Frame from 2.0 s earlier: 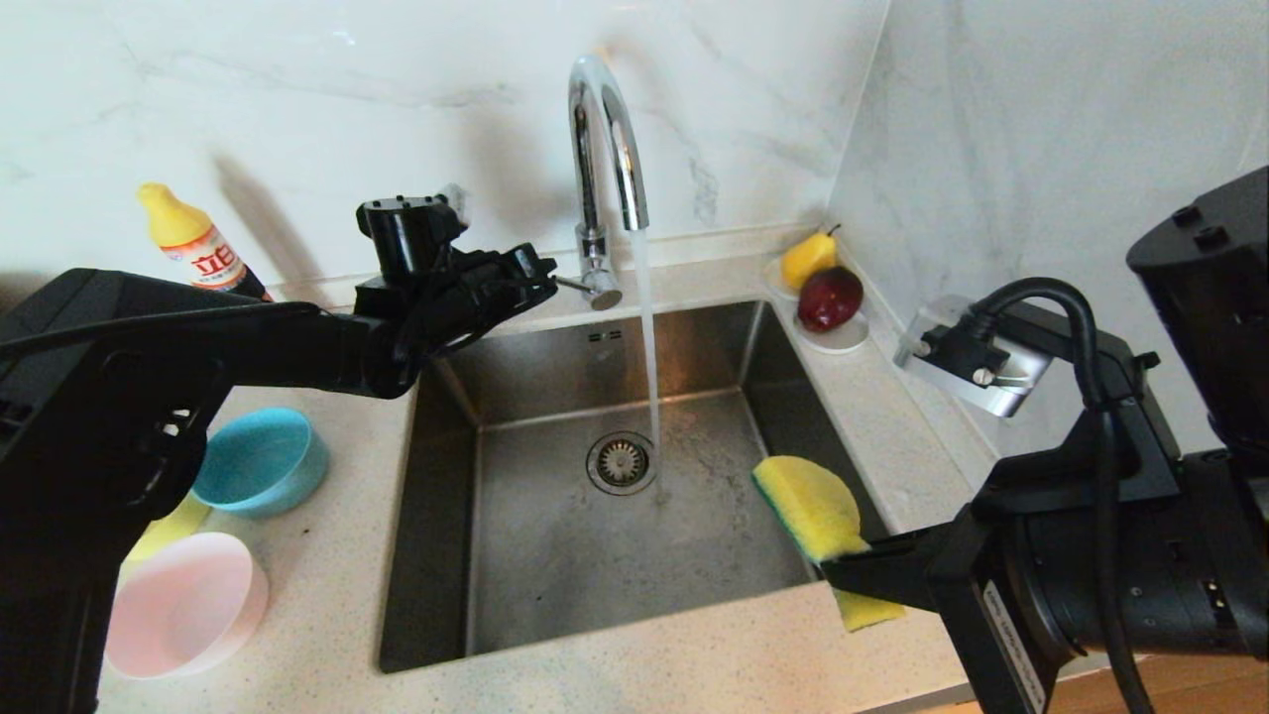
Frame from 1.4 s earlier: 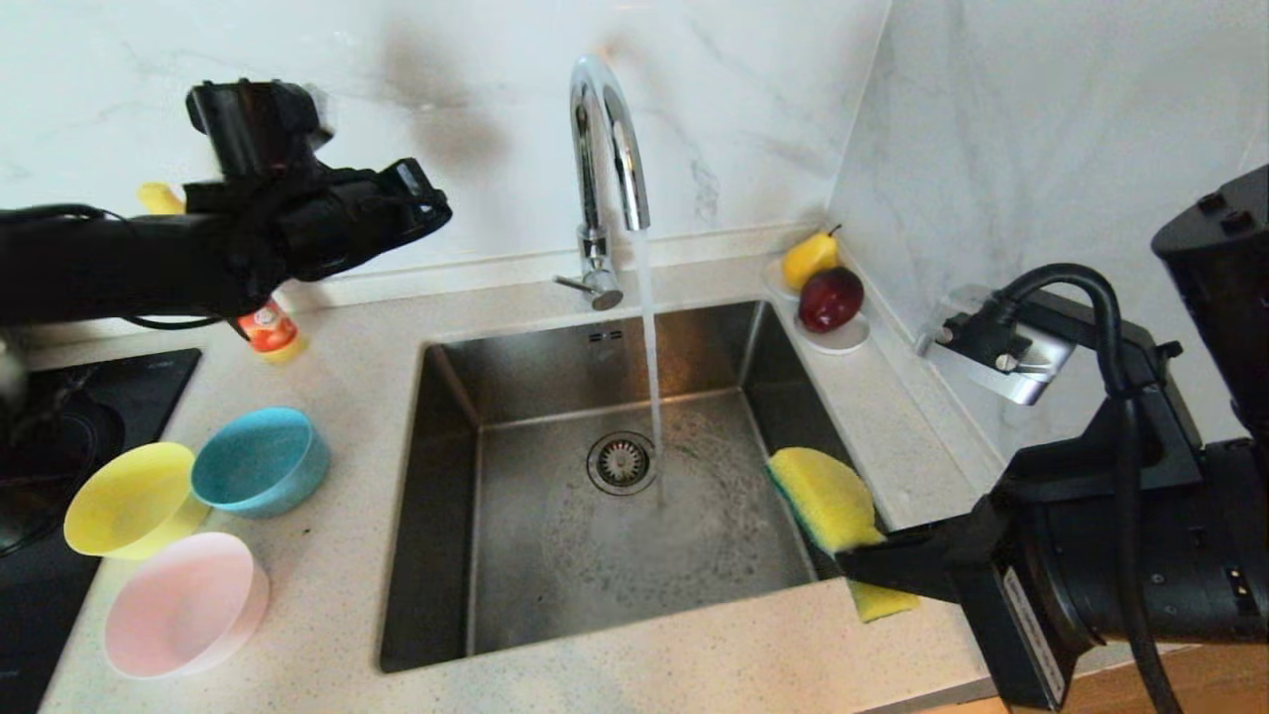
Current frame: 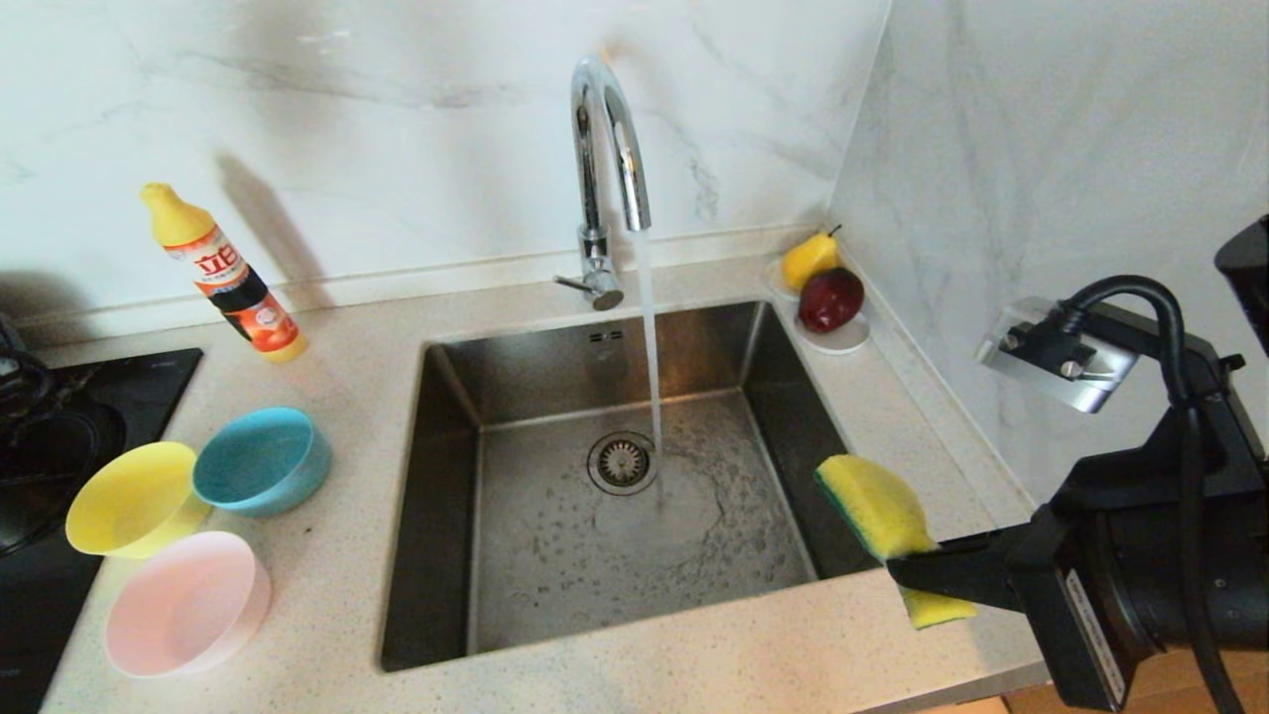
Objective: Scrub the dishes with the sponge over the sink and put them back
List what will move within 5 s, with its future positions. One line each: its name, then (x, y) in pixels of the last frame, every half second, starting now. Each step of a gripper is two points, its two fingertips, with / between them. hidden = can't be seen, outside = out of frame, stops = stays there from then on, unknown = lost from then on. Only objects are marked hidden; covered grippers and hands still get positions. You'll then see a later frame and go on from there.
yellow bowl: (139, 502) (139, 502) (139, 502) (139, 502) (132, 504) (109, 510) (85, 517) (58, 487) (57, 418) (137, 311) (297, 324)
yellow and green sponge: (896, 537) (904, 539) (909, 545) (913, 549) stops
robot's left gripper: (9, 408)/(11, 407) outside outside/(59, 512) outside/(87, 531) (2, 630)/(105, 546) (27, 618)/(89, 567) (34, 578)/(35, 577) (2, 556)/(3, 555) outside (89, 365)/(90, 364) (345, 348)/(346, 347)
robot's right gripper: (886, 585)/(888, 583) (893, 586)/(894, 585) (900, 593)/(901, 591) (902, 598)/(904, 596) stops

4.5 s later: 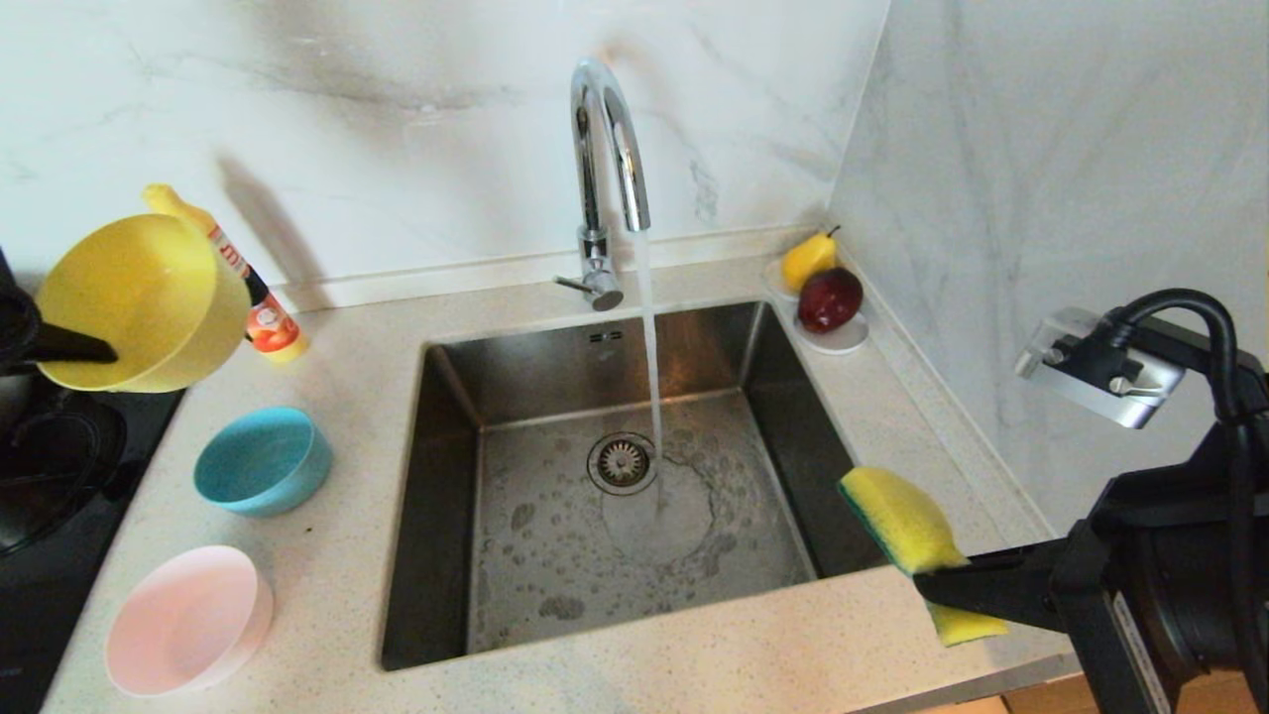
yellow bowl: (143, 303) (308, 326) (474, 348) (629, 370) (643, 385) (647, 390) (631, 377) (586, 333) (546, 264) (519, 199) (496, 191)
robot's left gripper: (105, 360)/(106, 359) (362, 350)/(363, 349) (515, 384)/(516, 383) (586, 393)/(587, 393) (600, 406)/(601, 406) (602, 410)/(603, 409) (591, 412)/(592, 411) (533, 345)/(534, 345) (492, 267)/(493, 267) (454, 183)/(456, 183) (427, 165)/(428, 165)

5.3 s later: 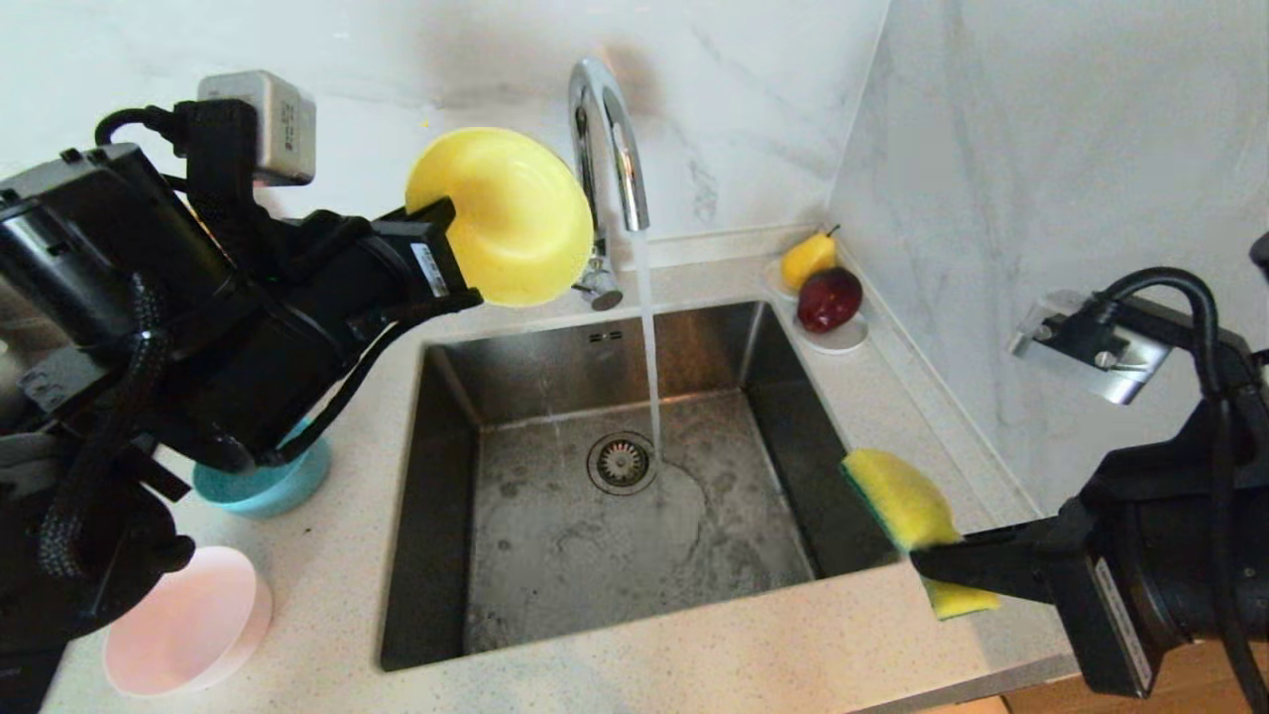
yellow bowl: (500, 216) (518, 393) (578, 410) (615, 400) (632, 395) (642, 409) (644, 424) (643, 425) (641, 420) (640, 410) (635, 402)
yellow and green sponge: (918, 532) (901, 511) (831, 525) (750, 520) (684, 487) (656, 441) (653, 417) (670, 422) (694, 438) (677, 470) (646, 479)
robot's left gripper: (441, 207)/(442, 207) (468, 367)/(470, 367) (522, 378)/(523, 379) (563, 373)/(565, 373) (565, 363)/(567, 363) (581, 376)/(583, 376) (577, 392)/(579, 393) (578, 412)/(580, 413) (574, 390)/(576, 391) (574, 376)/(575, 376) (570, 369)/(571, 370)
robot's right gripper: (908, 576)/(910, 574) (889, 558)/(890, 556) (818, 596)/(820, 594) (717, 562)/(720, 561) (662, 537)/(664, 536) (636, 486)/(638, 485) (646, 438)/(649, 438) (646, 430)/(649, 430) (688, 476)/(690, 476) (673, 510)/(675, 509) (621, 523)/(624, 523)

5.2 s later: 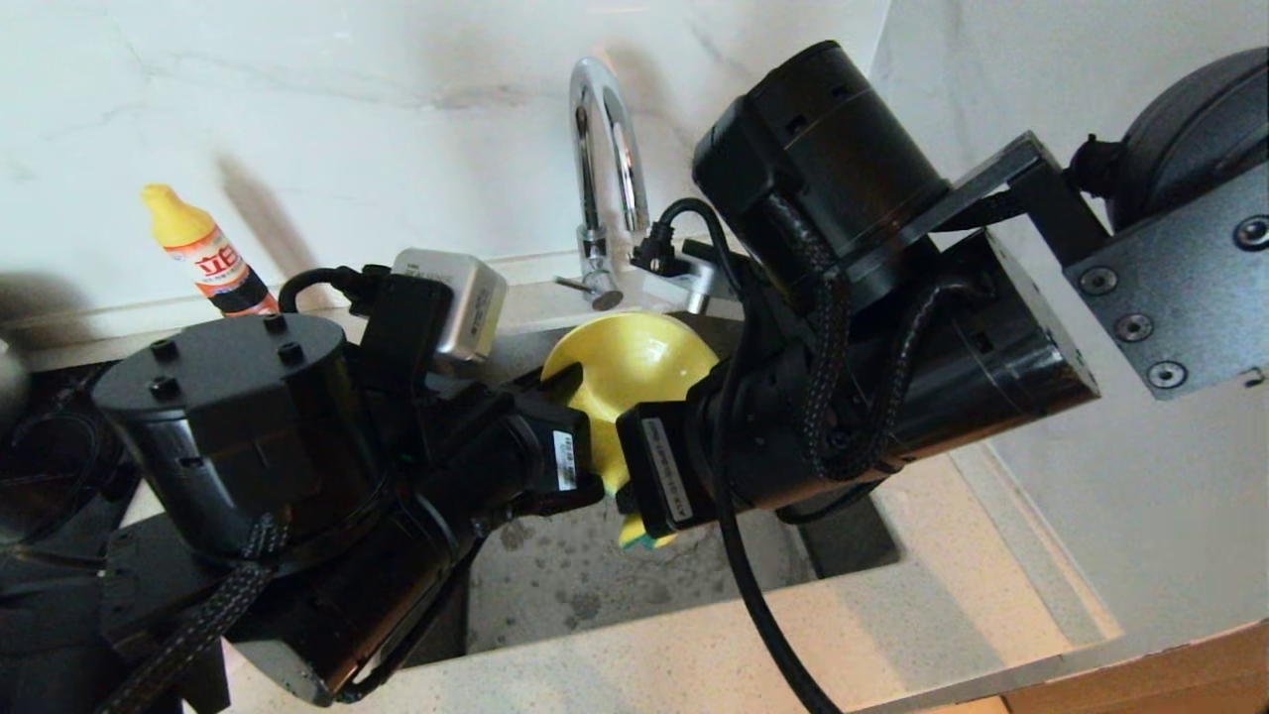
yellow bowl: (632, 399) (632, 398) (629, 398) (631, 410) (632, 424) (632, 426) (632, 413) (631, 396) stops
yellow and green sponge: (634, 478) (649, 478) (681, 444) (684, 401) (651, 411) (661, 414) (694, 440) (649, 489) (668, 471) (691, 449) (725, 419)
robot's left gripper: (568, 368)/(570, 368) (568, 370)/(569, 370) (564, 365)/(566, 365) (566, 378)/(567, 379) (567, 394)/(569, 394) (566, 394)/(568, 395) (564, 381)/(566, 382) (563, 368)/(565, 368) (565, 356)/(567, 357) (565, 362)/(566, 363) (560, 369)/(561, 370)
robot's right gripper: (607, 526)/(610, 526) (631, 520)/(634, 519) (669, 486)/(672, 486) (660, 438)/(663, 438) (624, 445)/(626, 445) (637, 449)/(640, 449) (677, 485)/(679, 484) (636, 541)/(639, 540) (594, 564)/(596, 563) (643, 521)/(646, 520) (709, 450)/(711, 450)

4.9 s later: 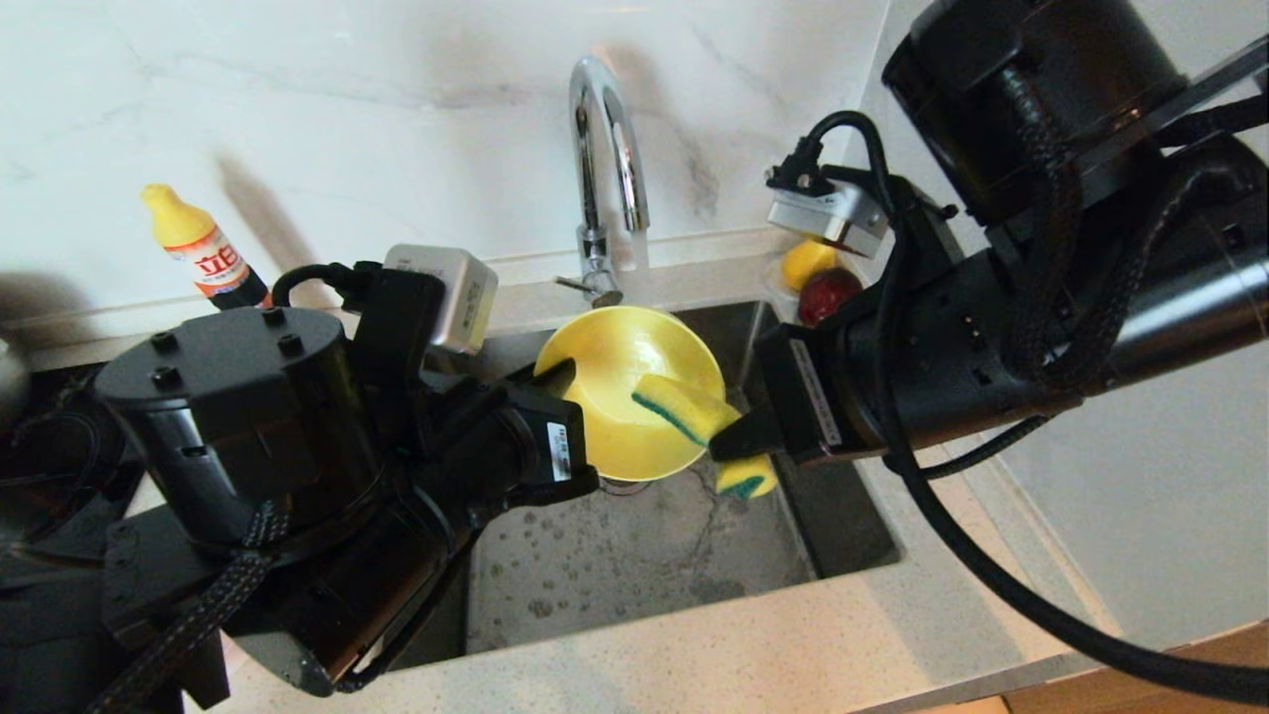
yellow bowl: (629, 393) (634, 418) (639, 438) (640, 424) (641, 410) (640, 406) (632, 422) (591, 414) (549, 405) (524, 324) (470, 151)
yellow and green sponge: (708, 432) (773, 383) (829, 344) (834, 367) (839, 390) (840, 408) (833, 418) (836, 423) stops
robot's left gripper: (560, 364)/(562, 365) (564, 393)/(565, 394) (578, 423)/(579, 423) (577, 443)/(578, 442) (597, 429)/(598, 428) (598, 426)/(599, 425) (586, 445)/(587, 444) (571, 443)/(572, 443) (496, 414)/(498, 414) (470, 322)/(472, 322) (402, 151)/(403, 151)
robot's right gripper: (701, 470)/(704, 470) (746, 389)/(749, 389) (808, 390)/(811, 390) (823, 409)/(825, 409) (823, 435)/(825, 435) (819, 449)/(821, 449) (812, 458)/(815, 457) (813, 460)/(815, 460) (819, 468)/(821, 468) stops

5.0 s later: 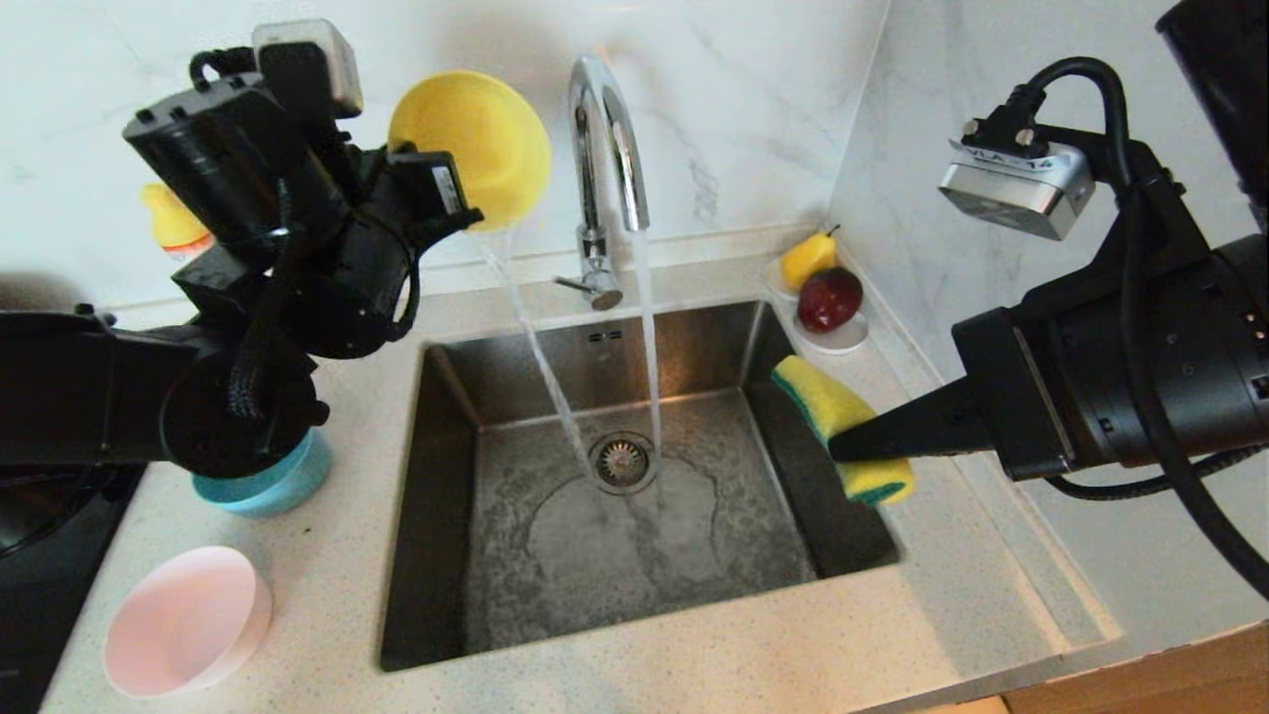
yellow bowl: (470, 151) (403, 39) (446, 133) (354, 200) (105, 232) (26, 300) (30, 360) (22, 385) (30, 413) (32, 431) (26, 424)
yellow and green sponge: (843, 428) (841, 415) (845, 418) (855, 437) (861, 452) (859, 456) (860, 454) (858, 457) (855, 466) stops
robot's left gripper: (402, 151)/(403, 151) (330, 40)/(332, 40) (380, 142)/(382, 142) (295, 231)/(297, 231) (56, 285)/(57, 284) outside outside outside outside (6, 493)/(6, 491) (8, 486)/(8, 485)
robot's right gripper: (824, 468)/(826, 468) (821, 451)/(823, 451) (824, 458)/(826, 458) (837, 474)/(839, 474) (843, 487)/(845, 487) (841, 492)/(843, 492) (841, 491)/(843, 491) (841, 494)/(843, 493) (838, 501)/(840, 500) (837, 505)/(839, 505) (838, 511)/(840, 511)

